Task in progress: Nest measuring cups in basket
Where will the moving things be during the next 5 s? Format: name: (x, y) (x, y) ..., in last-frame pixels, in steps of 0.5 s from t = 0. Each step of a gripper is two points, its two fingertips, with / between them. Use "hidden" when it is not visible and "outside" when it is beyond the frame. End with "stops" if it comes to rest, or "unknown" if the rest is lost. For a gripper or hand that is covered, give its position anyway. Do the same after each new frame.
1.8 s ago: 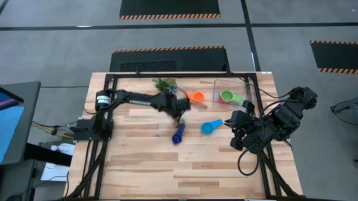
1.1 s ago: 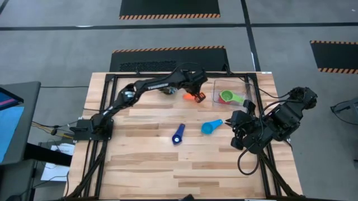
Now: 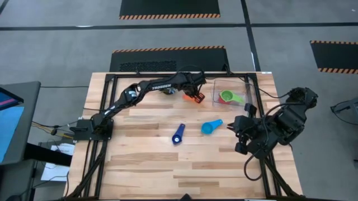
orange measuring cup: (194, 98) (194, 98) (195, 104) (198, 112) (199, 113) (199, 114) (199, 114) (197, 112) (195, 110) (194, 108) (194, 108)
robot's left gripper: (193, 94)/(193, 94) (194, 89)/(194, 89) (193, 95)/(193, 95) (194, 102)/(194, 102) (193, 100)/(193, 100) (202, 107)/(202, 107) (200, 105)/(200, 105) (194, 105)/(194, 105) (191, 111)/(191, 111) (192, 108)/(192, 108) (177, 108)/(177, 108)
robot's right gripper: (227, 128)/(228, 125) (227, 132)/(228, 129) (228, 132)/(228, 129) (228, 132)/(228, 129) (228, 132)/(228, 129) (228, 132)/(228, 129) (228, 132)/(228, 129) (228, 133)/(228, 130) (228, 133)/(228, 130) (228, 133)/(228, 130) (221, 123)/(221, 121)

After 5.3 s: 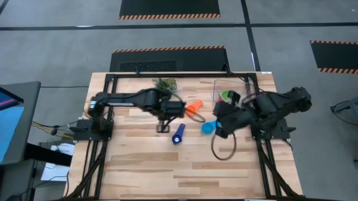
light blue measuring cup: (211, 127) hidden (211, 127) (211, 127) (211, 127) (211, 123) (210, 120) (214, 115) (222, 107) (230, 98) (233, 95)
robot's left gripper: (168, 113)/(168, 113) (145, 120)/(145, 120) (153, 121)/(153, 121) (155, 119)/(155, 119) (155, 119)/(155, 119) (155, 119)/(155, 119) (155, 118)/(155, 118) (152, 120)/(152, 120) (158, 121)/(158, 121) stops
robot's right gripper: (212, 115)/(213, 112) (210, 116)/(210, 113) (212, 125)/(213, 123) (212, 126)/(212, 124) (208, 134)/(208, 129) (207, 138)/(208, 130) (203, 133)/(203, 132) (224, 106)/(224, 105) (230, 95)/(230, 94) (225, 98)/(226, 98) (226, 101)/(227, 99)

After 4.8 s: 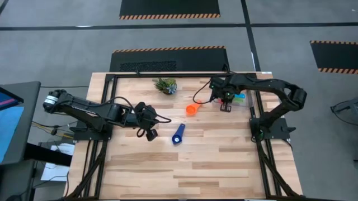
robot's right gripper: (226, 100)/(226, 99) (227, 100)/(228, 97) (229, 101)/(230, 98) (229, 101)/(230, 98) (229, 101)/(230, 98) (228, 103)/(230, 96) (227, 94)/(230, 88) (234, 87)/(234, 87) stops

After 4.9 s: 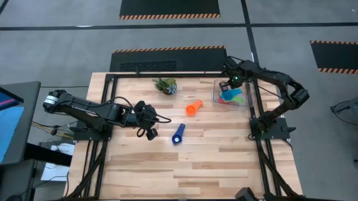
orange measuring cup: (194, 108) (194, 108) (194, 108) (194, 108) (194, 108) (194, 108) hidden (194, 108) (202, 103) (213, 98) (222, 93)
robot's right gripper: (232, 87)/(232, 87) (234, 89)/(234, 89) (237, 95)/(237, 95) (234, 89)/(234, 89) (208, 98)/(208, 97) (193, 113)/(194, 110) (187, 120)/(187, 115) (188, 117)/(189, 113) (190, 117)/(191, 115) (198, 104)/(198, 104) (215, 92)/(215, 92)

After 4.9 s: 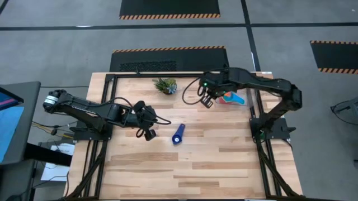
orange measuring cup: (221, 93) (228, 94) (234, 95) stops
robot's right gripper: (209, 93)/(209, 93) (228, 98)/(228, 97) (226, 99)/(226, 98) (226, 99)/(228, 98) (227, 100)/(229, 97) (226, 96)/(229, 93) (238, 95)/(241, 93) (238, 92)/(242, 91) (239, 90)/(243, 89) (238, 90)/(241, 89) (239, 94)/(242, 93)

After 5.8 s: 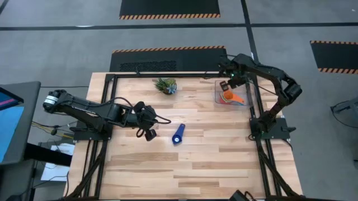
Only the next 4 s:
robot's left gripper: (158, 121)/(158, 121) (157, 121)/(157, 121) (157, 123)/(157, 123) (154, 118)/(154, 118) (148, 116)/(148, 116) (147, 120)/(147, 120) stops
robot's right gripper: (236, 88)/(239, 86) (209, 99)/(212, 97) (190, 126)/(191, 123) (181, 151)/(180, 147) (175, 148)/(174, 144) (178, 146)/(177, 139) (179, 146)/(178, 140) (179, 145)/(178, 140) (180, 134)/(180, 134)

